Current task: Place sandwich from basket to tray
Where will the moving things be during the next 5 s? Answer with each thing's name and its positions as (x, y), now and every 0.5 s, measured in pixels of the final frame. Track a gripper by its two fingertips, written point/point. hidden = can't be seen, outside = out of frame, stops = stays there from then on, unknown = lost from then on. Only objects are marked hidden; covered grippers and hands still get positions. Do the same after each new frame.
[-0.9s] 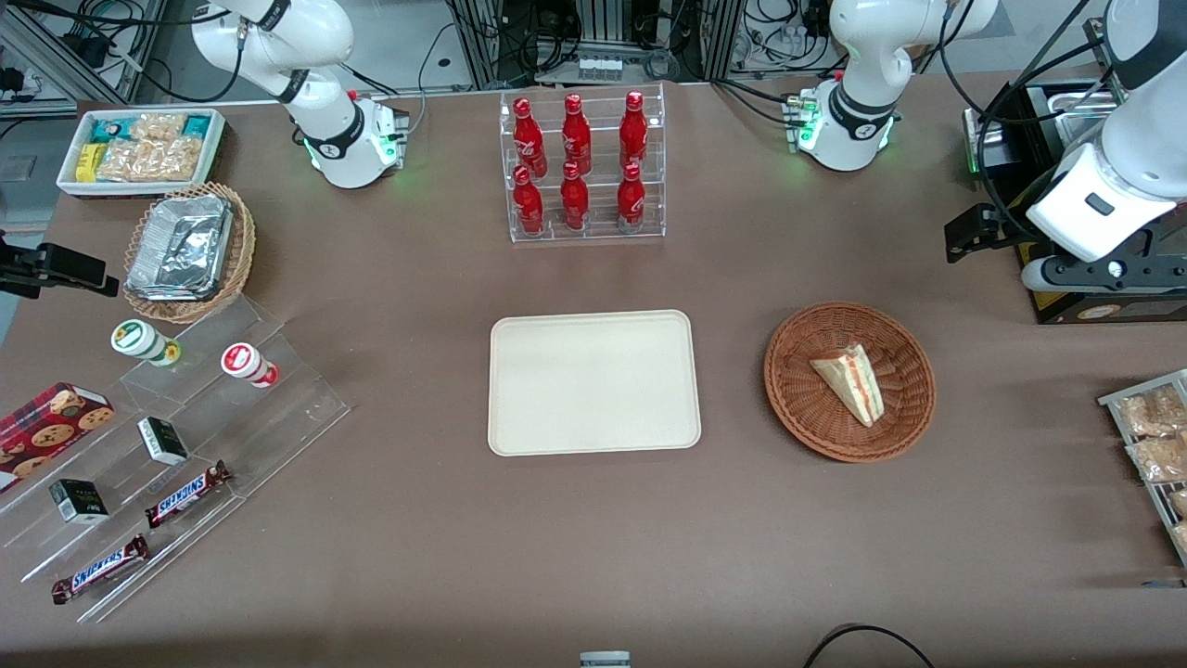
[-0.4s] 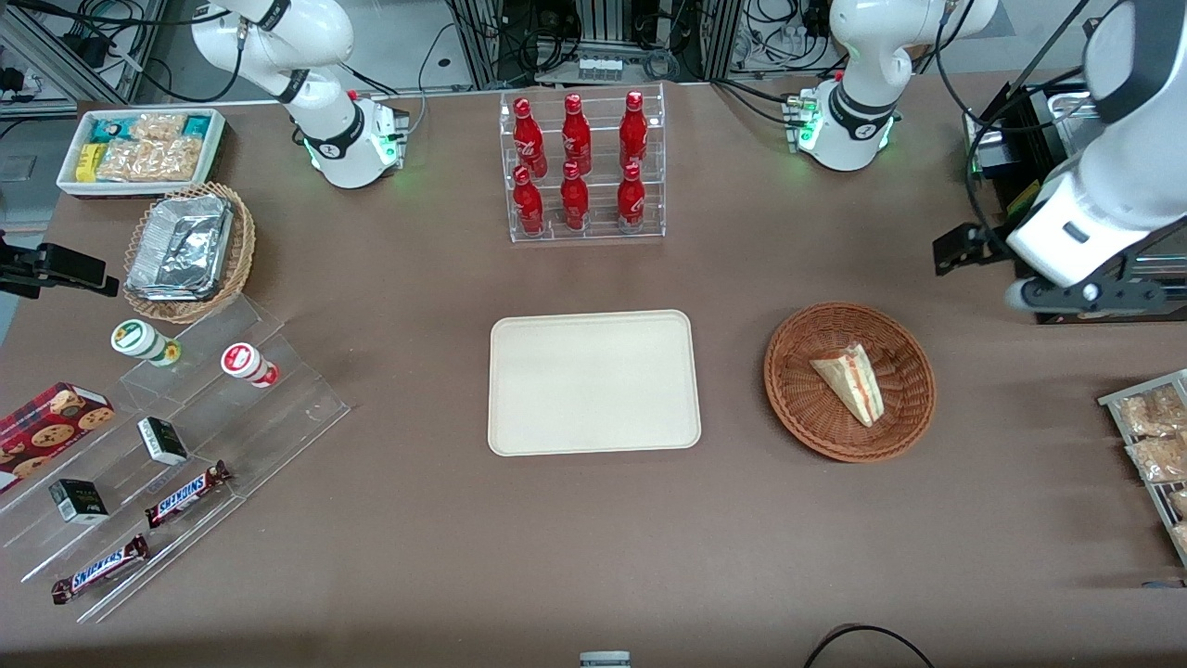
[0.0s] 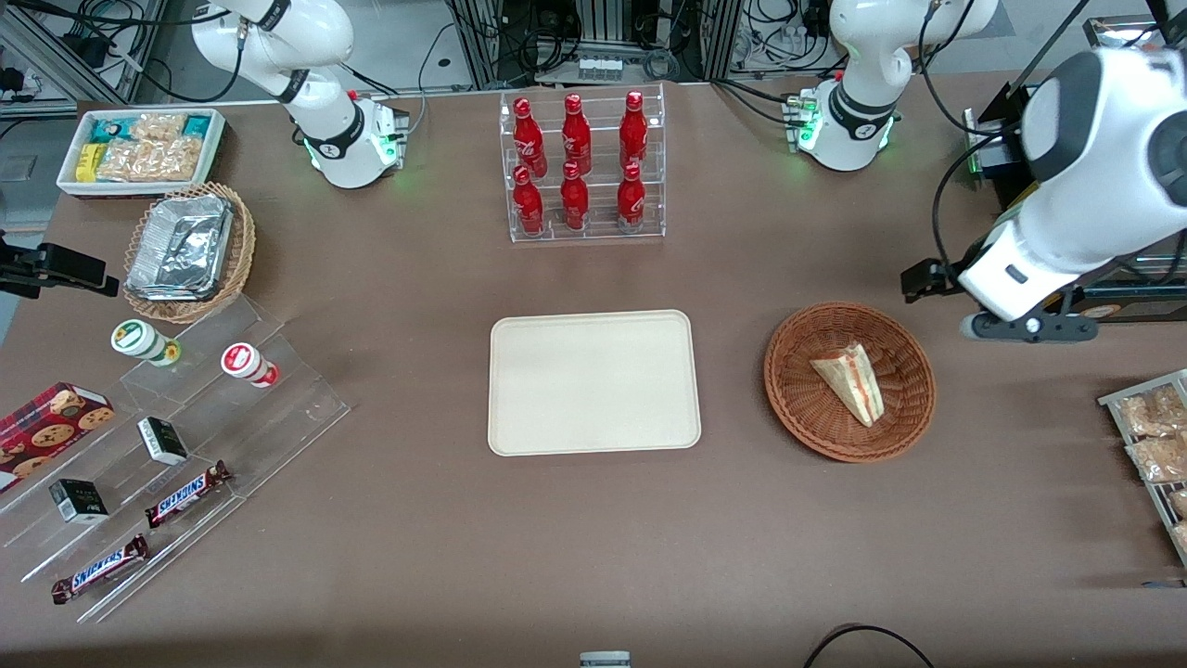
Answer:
wedge sandwich: (849, 382) (849, 382) (849, 382) (849, 382) (849, 382) (849, 382) (857, 386) (820, 392) (760, 398) (677, 395) (618, 389)
gripper: (910, 297)/(976, 299) (877, 329)/(936, 331) (865, 346)/(917, 332) (842, 370)/(880, 340) (835, 373)/(871, 343) (832, 379)/(866, 351) (845, 375)/(857, 365) (854, 376)/(861, 371) (760, 374)/(769, 371) (669, 368)/(677, 366) (610, 366)/(618, 364)

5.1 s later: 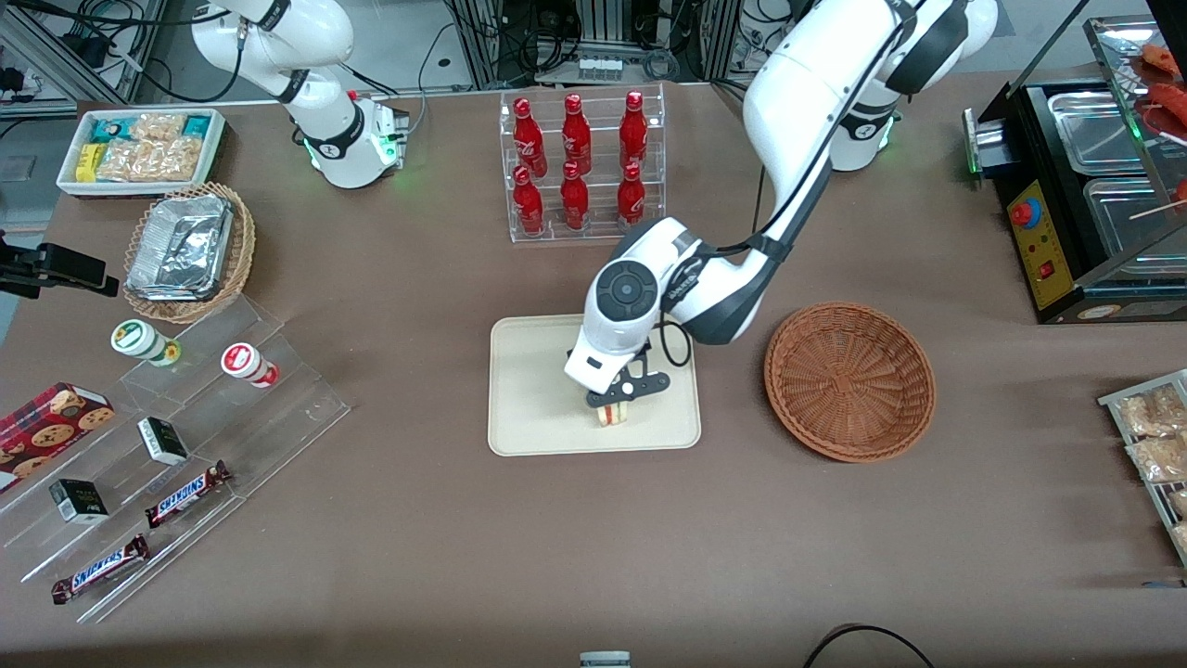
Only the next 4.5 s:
gripper: (601, 365)/(609, 363) (591, 363)/(598, 361) (579, 369)/(600, 363) (565, 367)/(619, 351) (681, 385)/(743, 377) (815, 363)/(881, 366) (897, 310)/(968, 321) (955, 264)/(1031, 272) (980, 249)/(1057, 257) (981, 247)/(1059, 255)

